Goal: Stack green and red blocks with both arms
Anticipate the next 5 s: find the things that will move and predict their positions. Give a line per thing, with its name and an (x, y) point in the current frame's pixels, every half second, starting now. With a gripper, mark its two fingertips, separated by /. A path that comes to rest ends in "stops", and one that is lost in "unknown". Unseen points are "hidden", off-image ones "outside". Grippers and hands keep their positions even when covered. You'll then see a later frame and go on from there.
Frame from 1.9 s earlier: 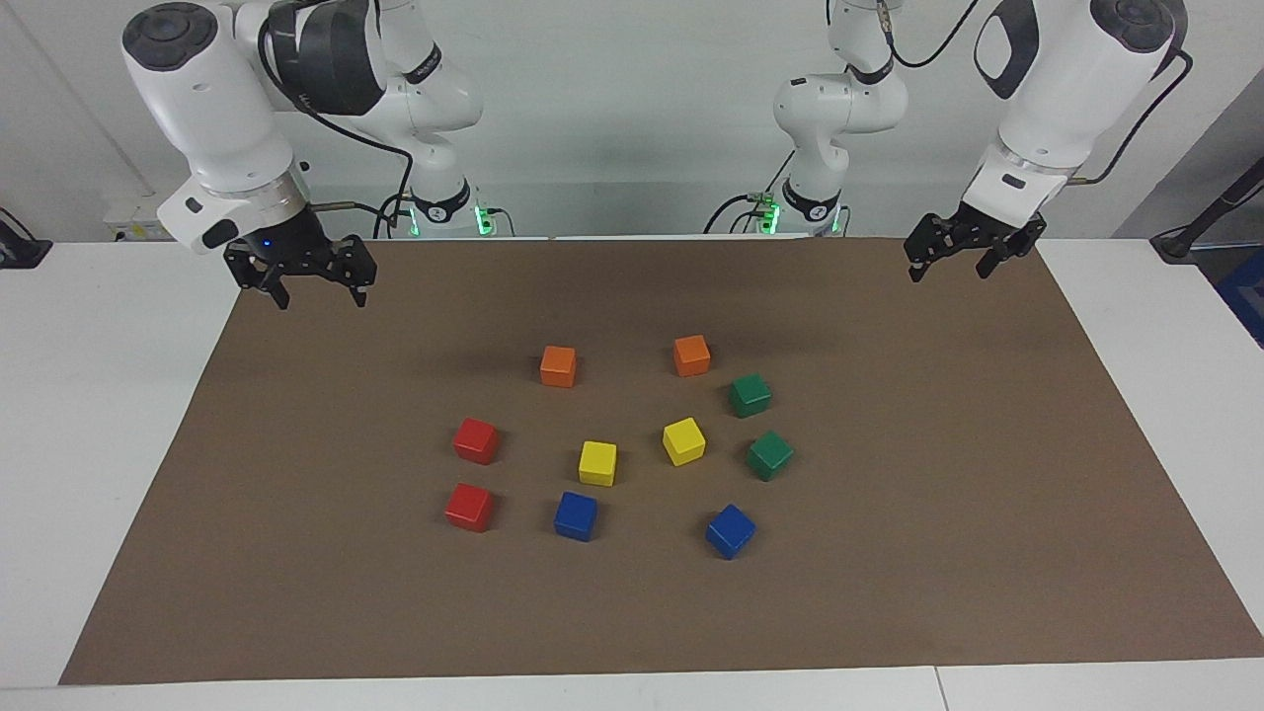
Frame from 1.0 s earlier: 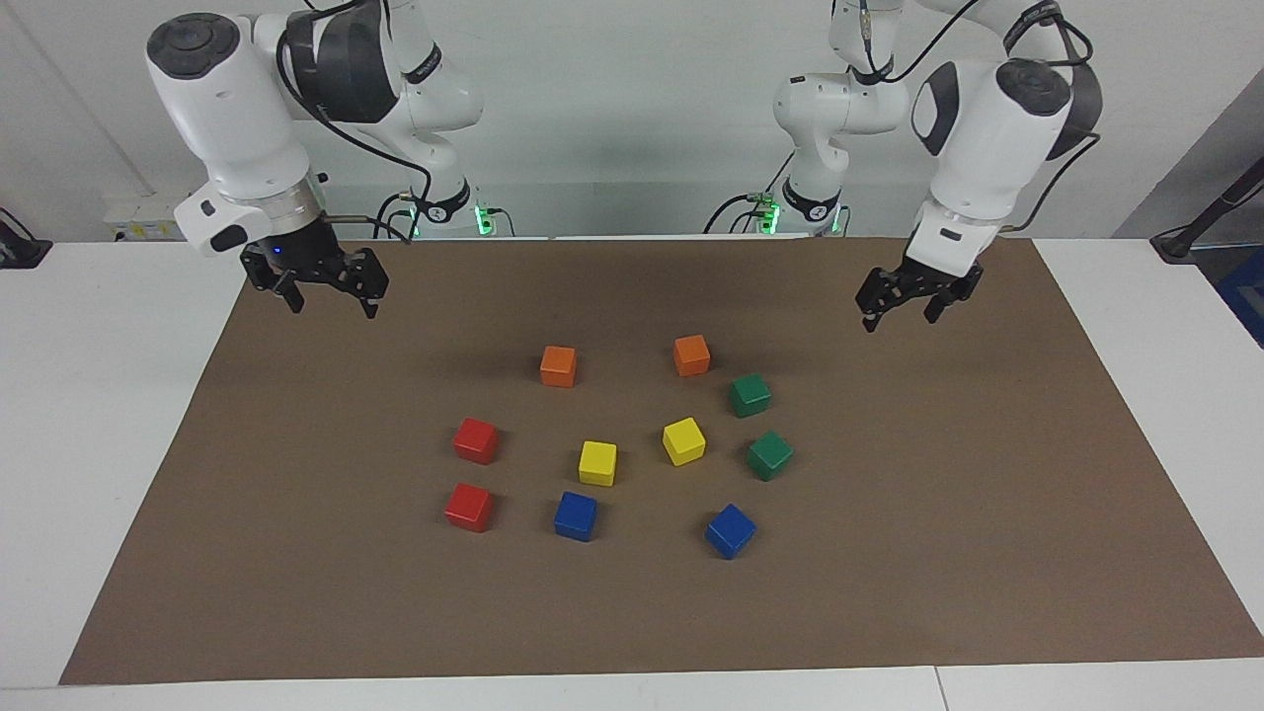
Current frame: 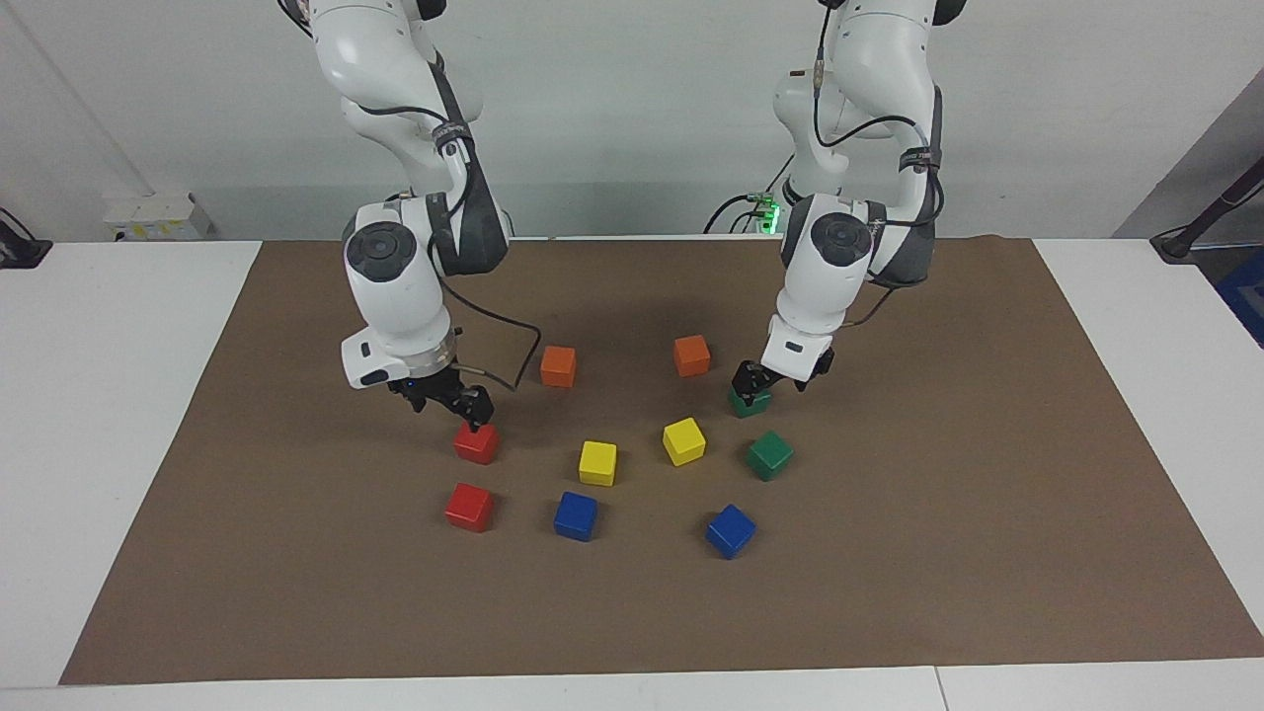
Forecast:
red block: (476, 440) (476, 440) (476, 440) (477, 442) (458, 437) (386, 416) (346, 415) (346, 425) stops
green block: (749, 395) (752, 396) (800, 388) (894, 387) (923, 404) (916, 410) stops
green block: (770, 454) (770, 454) (770, 454) (770, 454) (770, 454) (770, 454) (770, 454) (770, 454) (770, 454) (772, 456) (828, 438)
robot's left gripper: (750, 404)/(797, 390) (741, 416)/(785, 400) (769, 413)/(795, 402) (909, 404)/(940, 399) (908, 424)/(940, 426) (903, 427)/(933, 429) (904, 433)/(957, 432) (828, 462)/(872, 434) (771, 481)/(805, 447) (750, 475)/(778, 447) (813, 446)/(838, 429)
robot's right gripper: (425, 412)/(476, 431) (454, 433)/(504, 451) (457, 441)/(505, 459) (464, 449)/(499, 461) (463, 449)/(492, 458) (353, 413)/(387, 417) (332, 427)/(365, 429) (336, 439)/(368, 441) (336, 440)/(368, 442) (317, 437)/(372, 440) (310, 415)/(372, 421)

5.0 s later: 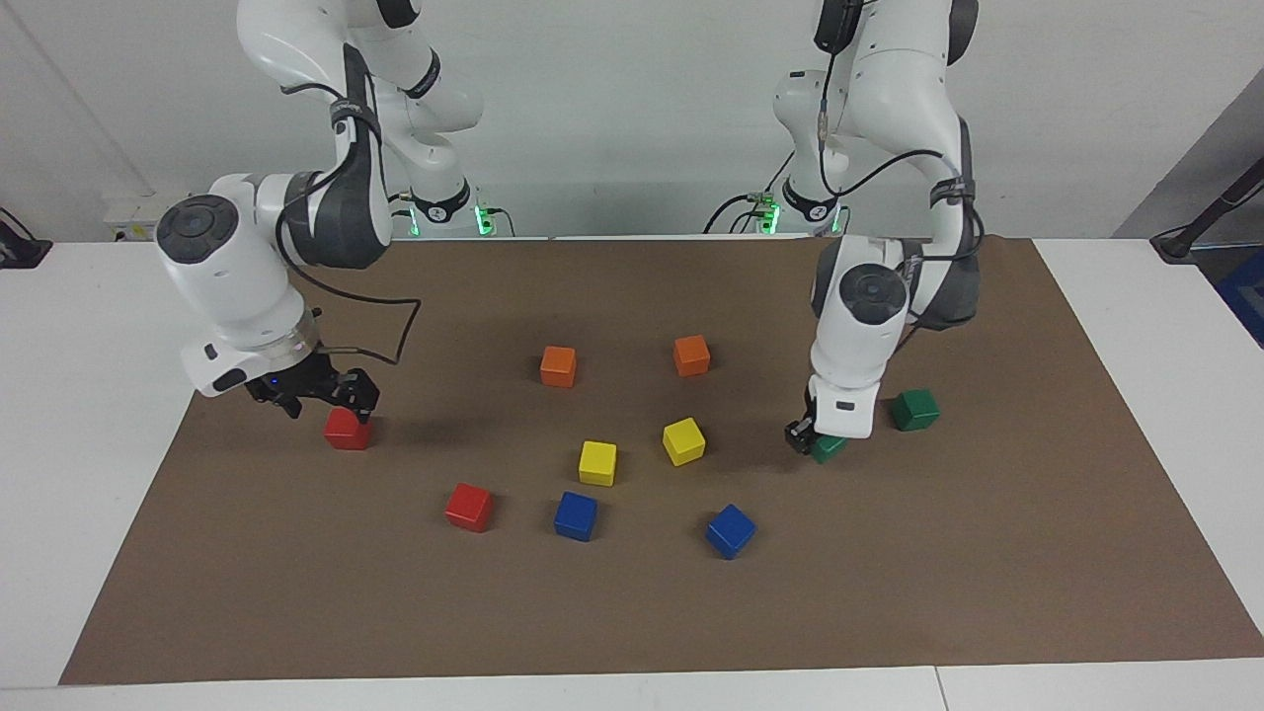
red block: (470, 508) (470, 508) (470, 508) (470, 508) (473, 509) (468, 504) (372, 444) (337, 416) stops
green block: (824, 440) (914, 393) (944, 381) (936, 388) stops
robot's left gripper: (808, 450)/(832, 432) (916, 375)/(947, 372) (917, 387)/(949, 386) (915, 390)/(946, 390) (910, 393)/(941, 393) (907, 395)/(943, 394) (904, 390)/(958, 389) (948, 319)/(1009, 316) (956, 289)/(1017, 286) (970, 286)/(1034, 283) (949, 286)/(1015, 286)
robot's right gripper: (306, 415)/(369, 421) (417, 451)/(473, 468) (450, 496)/(504, 515) (445, 510)/(498, 529) (456, 517)/(501, 532) (464, 518)/(495, 527) (364, 459)/(400, 463) (323, 426)/(355, 431) stops

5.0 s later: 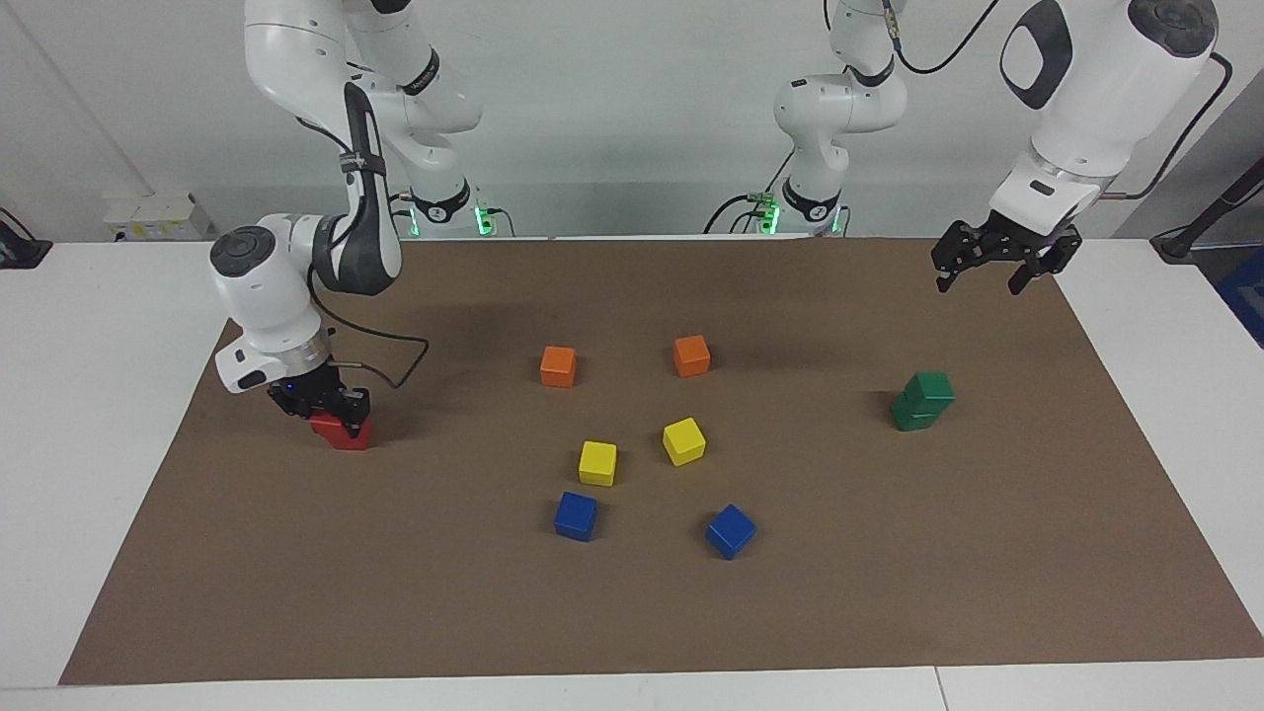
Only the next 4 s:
robot's right gripper: (324, 431)/(358, 436) (311, 424)/(365, 432) (289, 368)/(352, 374) (286, 313)/(352, 318) (289, 311)/(358, 314) (289, 294)/(357, 296) stops

